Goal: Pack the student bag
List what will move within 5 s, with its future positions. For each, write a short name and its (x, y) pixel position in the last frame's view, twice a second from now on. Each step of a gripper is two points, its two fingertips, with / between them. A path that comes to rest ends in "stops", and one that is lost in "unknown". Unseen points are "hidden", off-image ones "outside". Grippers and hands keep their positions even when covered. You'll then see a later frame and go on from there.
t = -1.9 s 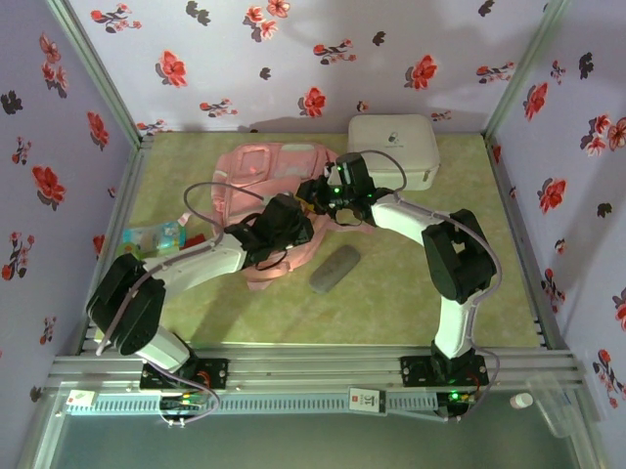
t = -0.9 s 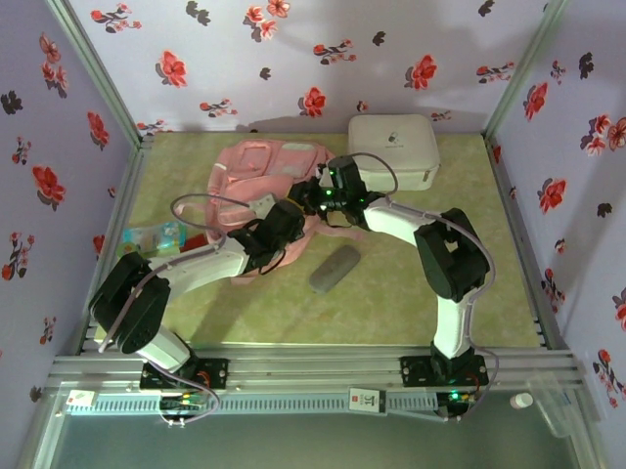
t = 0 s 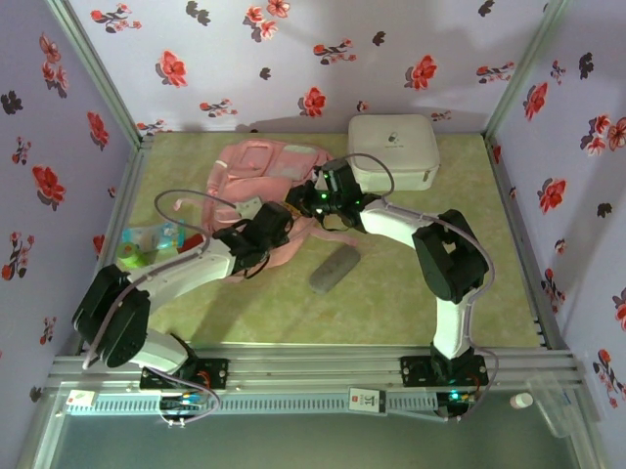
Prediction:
pink backpack: (267, 203) (267, 203) (268, 203) (269, 203) (275, 205) (282, 207) stops
robot's left gripper: (269, 229)/(270, 229) (252, 233)/(252, 233) (251, 236)/(257, 235) (256, 240)/(258, 240) (263, 240)/(263, 240) (288, 237)/(288, 237) (292, 237)/(292, 237) (266, 243)/(266, 243) (275, 234)/(275, 234) (282, 235)/(282, 235) (248, 238)/(249, 238)
robot's right gripper: (286, 200)/(289, 202) (288, 201)/(290, 203) (291, 201)/(293, 203) (292, 202)/(294, 204) (304, 197)/(309, 203) (315, 200)/(321, 212) (309, 207)/(311, 212) (318, 203)/(319, 206) (317, 193)/(322, 205) (307, 201)/(309, 207) (308, 201)/(310, 203)

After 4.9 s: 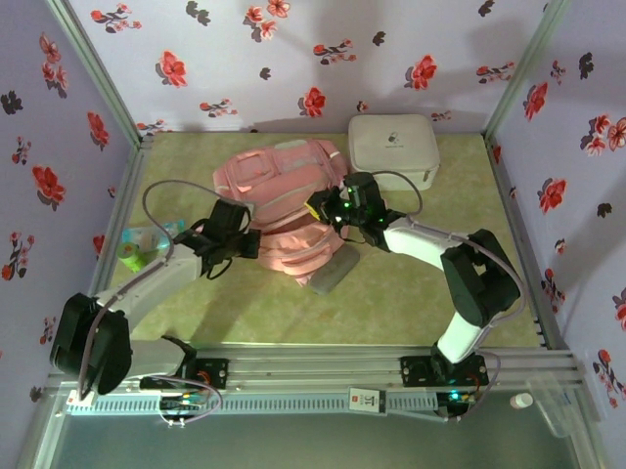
grey glasses case: (335, 269) (335, 269) (335, 269) (335, 269) (335, 269) (336, 270) (339, 272) (341, 274) (345, 275) (352, 274) (359, 272)
robot's left gripper: (254, 240)/(254, 240) (234, 222)/(234, 222) (229, 210)/(229, 210) (194, 211)/(221, 208) (183, 213)/(219, 206) (183, 214)/(219, 207) (184, 213)/(220, 207) (185, 213)/(221, 208) (188, 213)/(223, 208) (207, 213)/(241, 212) (247, 207)/(278, 216)
robot's right gripper: (308, 201)/(310, 204) (308, 200)/(309, 202) (308, 199)/(309, 201) (317, 203)/(331, 216) (350, 257)/(377, 262) (332, 269)/(364, 269) (320, 265)/(353, 264) (335, 273)/(368, 269) (338, 277)/(365, 275) (343, 279)/(364, 278) (345, 278)/(366, 278)

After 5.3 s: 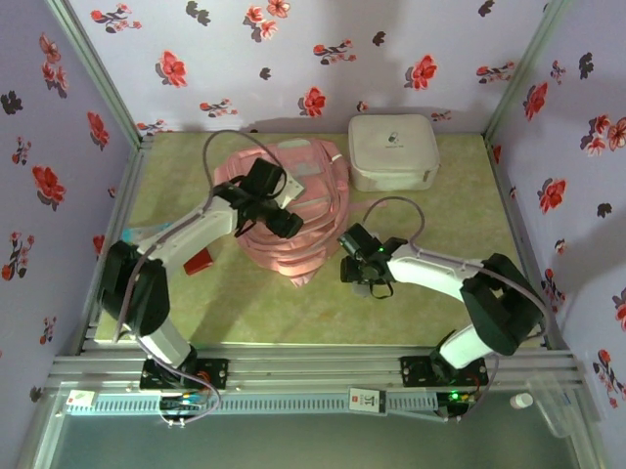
pink backpack: (285, 205) (285, 205) (285, 205) (285, 205) (288, 205) (296, 207) stops
grey glasses case: (363, 270) (360, 266) (360, 265) (361, 263) (351, 249) (324, 219) hidden hidden hidden hidden hidden
robot's left gripper: (275, 207)/(295, 223) (288, 210)/(300, 228) (291, 214)/(299, 229) (297, 222)/(297, 222) (294, 195)/(294, 195) (299, 168)/(299, 168) (297, 154)/(298, 154) (295, 153)/(296, 153) (305, 174)/(315, 177) (249, 195)/(272, 188) (245, 222)/(257, 210)
robot's right gripper: (350, 273)/(370, 273) (346, 267)/(366, 268) (346, 267)/(366, 269) (348, 267)/(368, 269) (348, 252)/(367, 256) (317, 218)/(334, 223) (281, 188)/(298, 199) (298, 193)/(312, 203) (351, 210)/(368, 221) (358, 212)/(379, 223) (347, 216)/(368, 226)

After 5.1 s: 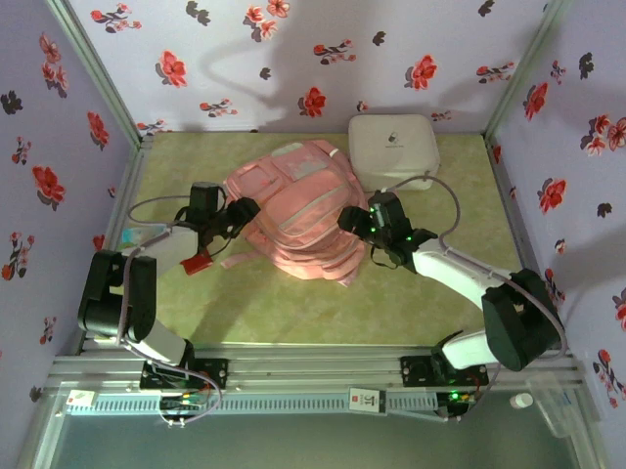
pink backpack: (298, 209) (298, 205) (298, 201) (299, 198) (303, 199) (306, 199) stops
robot's left gripper: (248, 220)/(258, 209) (254, 219)/(260, 211) (259, 214)/(260, 212) (265, 213)/(266, 212) (274, 216)/(275, 215) stops
robot's right gripper: (344, 217)/(365, 227) (338, 216)/(354, 224) (337, 209)/(345, 213) (344, 195)/(361, 201) (317, 228)/(333, 226) (286, 245)/(295, 243) (282, 239)/(291, 238) (290, 232)/(297, 231) (298, 233)/(300, 233) (325, 242)/(327, 242) (325, 243)/(332, 242)

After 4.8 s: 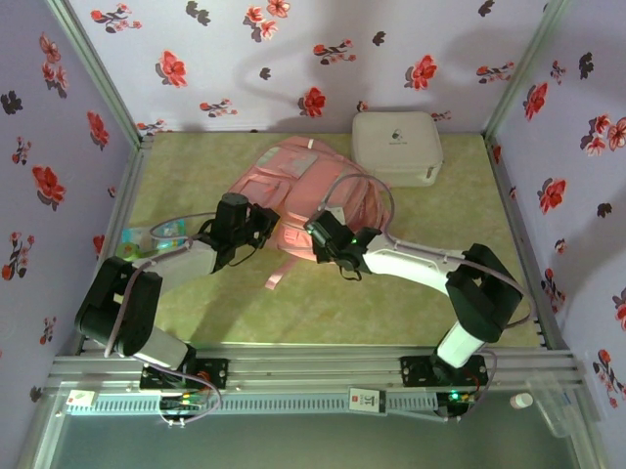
pink backpack: (310, 200) (308, 201) (307, 201) (300, 201) (288, 201) (281, 200) (281, 200) (281, 200) (280, 200) (278, 201) (270, 206)
robot's left gripper: (278, 218)/(278, 217) (277, 219)/(278, 217) (274, 220)/(275, 219) (263, 215)/(265, 212) (227, 219)/(240, 204) (241, 234)/(247, 221) (252, 227)/(255, 220) (251, 226)/(253, 222) (252, 225)/(252, 224) (247, 222)/(248, 222) (204, 224)/(214, 211)
robot's right gripper: (326, 243)/(331, 242) (326, 243)/(330, 242) (352, 236)/(354, 236) (338, 239)/(339, 239) (306, 242)/(307, 242) (281, 237)/(282, 237) (279, 237)/(279, 237) (280, 236)/(280, 236) (308, 229)/(308, 229) (318, 228)/(318, 228) (269, 238)/(269, 238)

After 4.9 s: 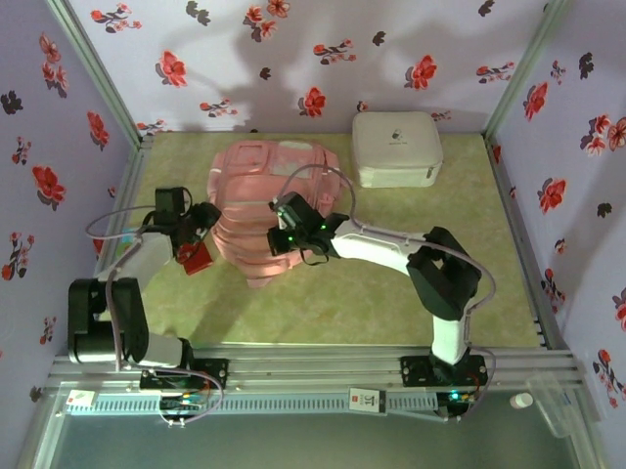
pink backpack: (271, 206) (268, 204) (269, 204) (270, 202) (269, 204) (266, 206) (266, 208) (268, 209) (273, 212) (285, 218) (288, 218)
robot's left gripper: (210, 223)/(217, 214) (221, 238)/(228, 223) (238, 233)/(241, 222) (240, 228)/(240, 226) (238, 226)/(239, 225) (236, 232)/(237, 231) (237, 234)/(238, 233) (239, 233)/(240, 232) (245, 238)/(247, 237) (252, 243)/(253, 242) (251, 244)/(253, 243)
robot's right gripper: (273, 239)/(273, 239) (262, 236)/(262, 236) (261, 237)/(261, 237) (273, 239)/(274, 239) (300, 231)/(300, 231) (315, 222)/(316, 222) (320, 211)/(320, 211) (323, 201)/(323, 201) (334, 210)/(334, 210) (344, 210)/(346, 210) (348, 192)/(364, 191)

